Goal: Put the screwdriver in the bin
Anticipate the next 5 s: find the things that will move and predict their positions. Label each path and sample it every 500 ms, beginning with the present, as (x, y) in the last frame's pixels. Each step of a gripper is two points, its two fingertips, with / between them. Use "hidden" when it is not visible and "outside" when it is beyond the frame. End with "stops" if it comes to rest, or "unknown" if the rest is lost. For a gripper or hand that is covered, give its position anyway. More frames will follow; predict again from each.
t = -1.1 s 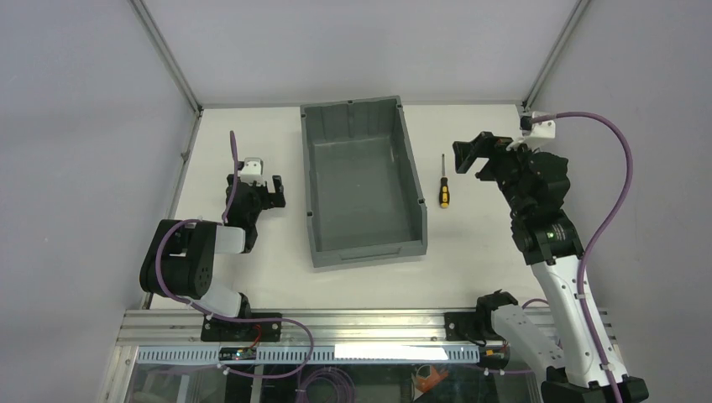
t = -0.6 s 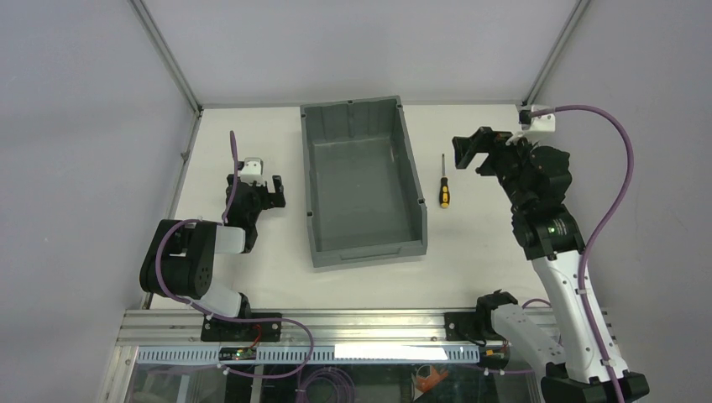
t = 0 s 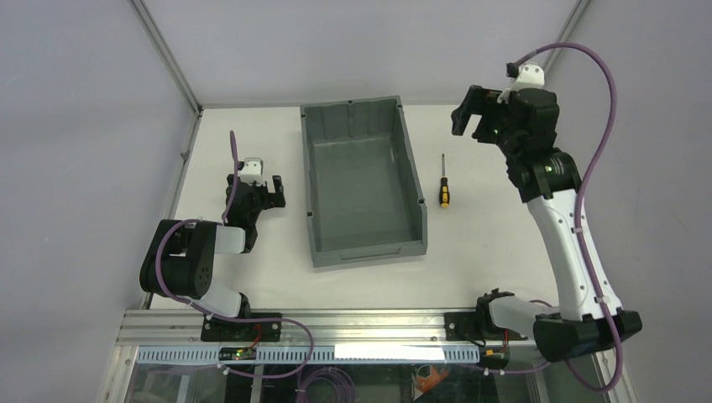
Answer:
yellow and black screwdriver: (444, 183) (444, 183) (444, 183) (444, 183) (444, 183) (444, 182) (448, 176) (450, 153) (441, 129) (399, 127) (359, 154)
right gripper: (456, 134)/(479, 140) (444, 137)/(474, 142) (436, 151)/(470, 157) (433, 175)/(463, 181) (432, 191)/(459, 196) (440, 199)/(451, 200) (443, 193)/(455, 194) (444, 173)/(456, 174) (435, 152)/(449, 153) (397, 153)/(411, 152) (357, 177)/(372, 175)

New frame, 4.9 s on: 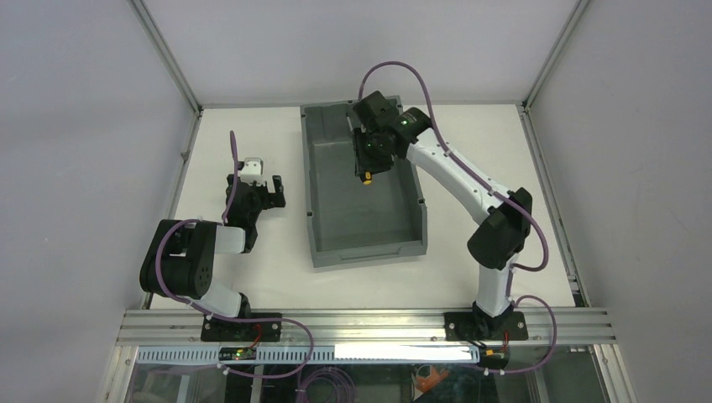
yellow and black screwdriver: (359, 151) (357, 167) (359, 182) stops
right gripper: (358, 175)/(373, 173) (353, 187)/(367, 186) (355, 201)/(368, 200) (355, 205)/(369, 204) (351, 204)/(373, 203) (345, 182)/(377, 181) (359, 158)/(393, 159) (412, 154)/(441, 158) (442, 167)/(467, 172) (439, 186)/(462, 191) (438, 189)/(461, 195)

